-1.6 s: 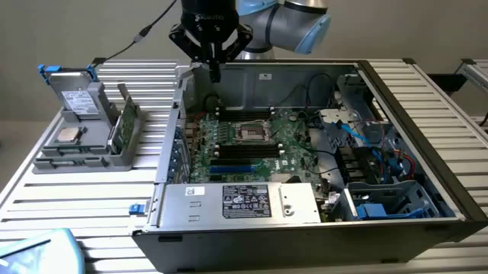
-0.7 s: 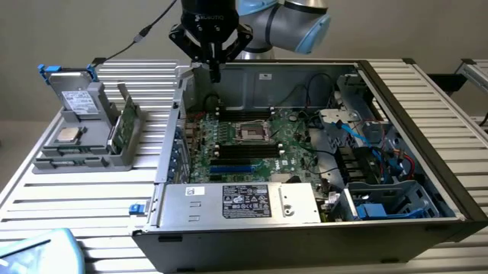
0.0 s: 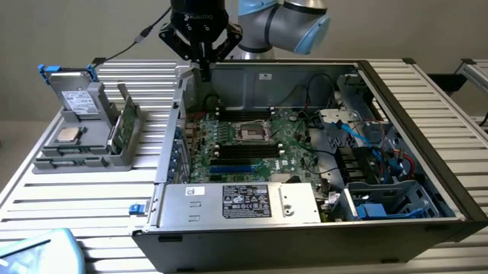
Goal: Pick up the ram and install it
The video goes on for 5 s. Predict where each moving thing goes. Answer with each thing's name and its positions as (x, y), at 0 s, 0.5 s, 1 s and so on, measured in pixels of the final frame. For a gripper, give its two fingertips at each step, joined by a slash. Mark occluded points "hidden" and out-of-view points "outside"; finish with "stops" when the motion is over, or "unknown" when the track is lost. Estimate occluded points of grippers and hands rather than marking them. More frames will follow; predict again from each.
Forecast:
gripper: (207, 77)/(206, 77) (194, 77)/(194, 77) (181, 77)/(181, 77) (168, 78)/(168, 78) (156, 79)/(156, 79) (144, 82)/(144, 82) (132, 84)/(132, 84) (121, 86)/(120, 86) (109, 88)/(109, 88) (97, 91)/(97, 91) (86, 93)/(85, 93)

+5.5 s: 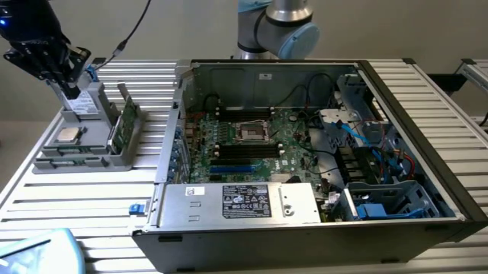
gripper: (74, 94)/(74, 94) (63, 97)/(62, 96) (53, 100)/(53, 100) (48, 102)/(48, 101) (48, 102)/(48, 102) (48, 102)/(48, 102) (48, 102)/(48, 102) (47, 102)/(47, 102) stops

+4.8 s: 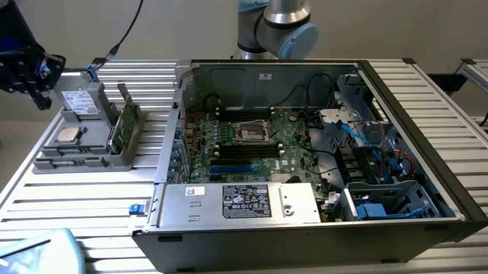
gripper: (47, 105)/(46, 105) (47, 106)/(46, 106) (47, 108)/(47, 108) (47, 109)/(47, 110) (48, 111)/(48, 111) (48, 113)/(48, 113) (49, 114)/(49, 115) (50, 116)/(49, 116) (50, 117)/(50, 117) stops

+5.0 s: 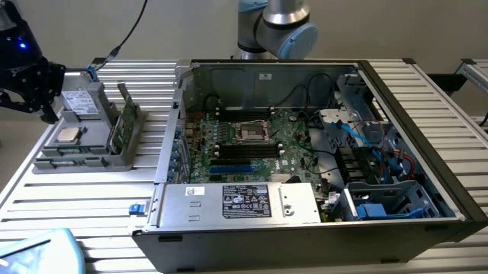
gripper: (52, 119)/(51, 120) (52, 120)/(52, 121) (53, 122)/(53, 122) (53, 123)/(53, 123) (54, 123)/(54, 123) (56, 122)/(53, 125) (57, 123)/(53, 128) (58, 122)/(52, 130) (59, 125)/(53, 133) (60, 128)/(54, 137) (62, 131)/(57, 140)

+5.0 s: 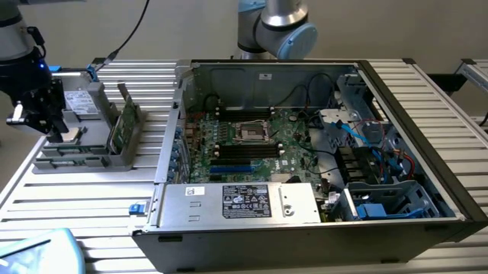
gripper: (62, 131)/(57, 140) (64, 135)/(59, 143) (65, 138)/(62, 146) (67, 141)/(64, 149) (69, 144)/(66, 152) (71, 146)/(68, 154) (73, 149)/(70, 157) (75, 152)/(72, 160) (77, 154)/(74, 162) stops

